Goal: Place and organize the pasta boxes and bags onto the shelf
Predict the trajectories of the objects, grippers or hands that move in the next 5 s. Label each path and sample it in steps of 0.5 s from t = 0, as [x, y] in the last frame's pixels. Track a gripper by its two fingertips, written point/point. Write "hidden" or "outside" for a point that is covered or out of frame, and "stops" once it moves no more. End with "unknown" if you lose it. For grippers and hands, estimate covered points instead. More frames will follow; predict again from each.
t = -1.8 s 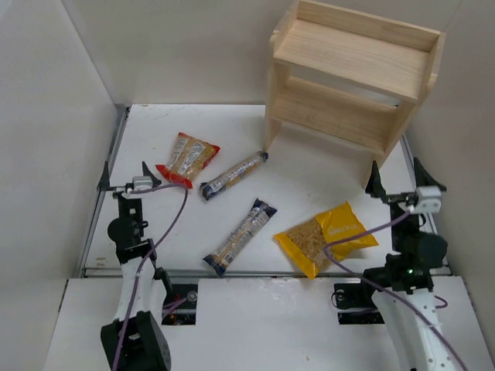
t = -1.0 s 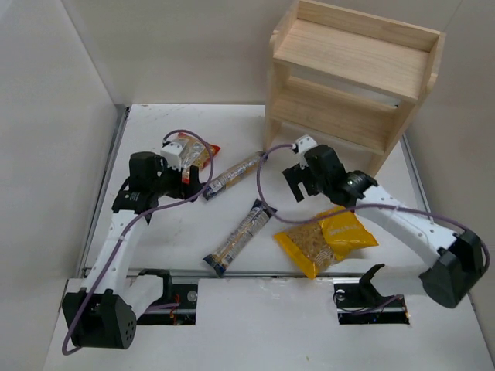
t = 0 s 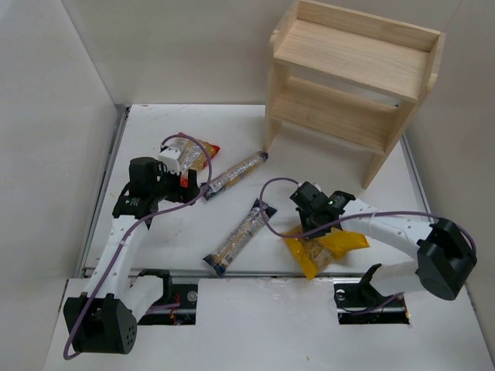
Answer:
yellow pasta bag: [323, 244] [306, 225] [303, 175] [321, 91] [385, 43] [401, 42] [397, 43] stops
robot's left gripper: [173, 182]/[199, 190] [171, 180]/[197, 187] [168, 179]/[194, 186] [162, 177]/[189, 184] [160, 174]/[188, 182] [160, 173]/[187, 181] [159, 173]/[186, 181] [165, 150]/[191, 159] [179, 155]/[201, 166] [185, 157]/[187, 158] [182, 169]/[186, 171]
robot's right gripper: [307, 238]/[308, 238] [296, 216]/[297, 216] [294, 189]/[295, 189] [313, 75]/[315, 74] [396, 20]/[398, 20] [384, 29]/[387, 30] [370, 28]/[403, 36] [355, 60]/[394, 60] [318, 109]/[353, 101] [317, 108]/[351, 100] [315, 106]/[350, 97]

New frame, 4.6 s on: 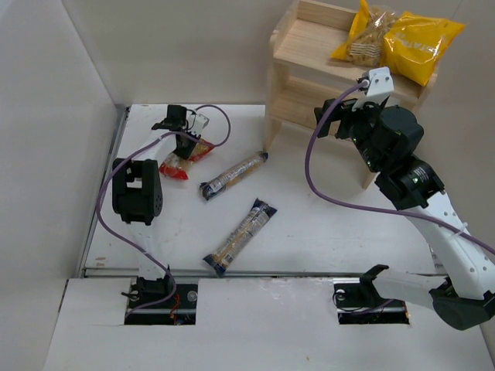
red pasta bag: [186, 157] [185, 166] [192, 166] [215, 155] [258, 96] [318, 45] [325, 35] stops
robot's left gripper: [183, 156]/[187, 158] [183, 169]/[187, 170] [189, 161]/[193, 163] [207, 143]/[210, 147] [248, 91]/[250, 95] [324, 30]/[325, 34] [311, 8]/[320, 32] [296, 2]/[314, 41] outside/[280, 19] [160, 42]/[196, 64] [198, 127]/[218, 152]
robot's right gripper: [317, 107]/[351, 99] [316, 104]/[351, 95] [323, 101]/[360, 93] [327, 100]/[364, 93] [351, 106]/[389, 105] [345, 117]/[381, 116] [343, 120]/[378, 119] [316, 112]/[349, 108] [295, 80]/[299, 79] [292, 33]/[295, 33] [281, 20]/[305, 19]

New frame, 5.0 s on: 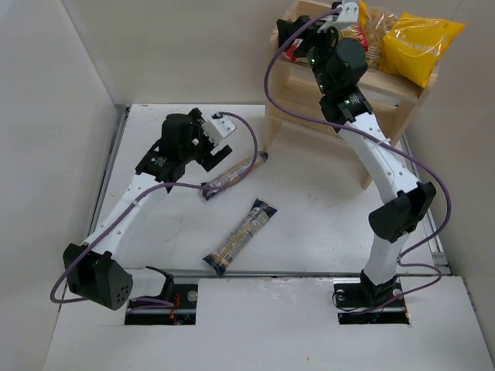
blue-ended spaghetti pack: [241, 237] [241, 237] [238, 236] [228, 233] [238, 235] [246, 233] [273, 228] [296, 187] [330, 121] [334, 108] [333, 109]
robot's left gripper: [198, 127]/[218, 152] [176, 159]/[199, 175] [166, 168]/[191, 182] [165, 168]/[190, 183] [163, 169]/[188, 184] [162, 170]/[186, 185] [161, 170]/[186, 185] [161, 168]/[186, 183] [170, 169]/[193, 186] [188, 166]/[208, 185] [220, 166]/[234, 187]
robot's right gripper: [280, 20]/[305, 19] [281, 133]/[308, 109] [248, 246]/[245, 218] [232, 246]/[227, 224] [240, 245]/[244, 227] [243, 235]/[245, 228] [272, 232]/[276, 222] [293, 192]/[298, 182] [328, 122]/[334, 111] [329, 116]/[335, 104] [321, 120]/[338, 95]

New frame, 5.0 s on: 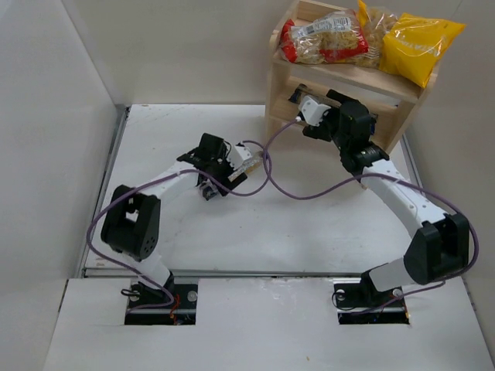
blue-ended spaghetti pack: [234, 175] [234, 173] [242, 191] [251, 206] [289, 159] [329, 122] [324, 122] [323, 118] stops
robot's left gripper: [219, 167]/[233, 188] [232, 174]/[236, 180] [239, 189]/[242, 197] [247, 204]/[249, 213] [279, 158]/[278, 167] [327, 100]/[324, 109] [325, 111]/[321, 119] [327, 93]/[317, 119] [314, 108]/[307, 138] [238, 140]/[255, 165] [129, 193]/[157, 187]
robot's right gripper: [322, 119]/[339, 95] [303, 138]/[326, 114] [320, 134]/[353, 117] [331, 142]/[366, 128] [354, 130]/[392, 122] [390, 117]/[435, 116] [393, 129]/[438, 127] [389, 132]/[433, 129] [374, 137]/[416, 131] [373, 168]/[408, 171] [417, 185]/[438, 208]

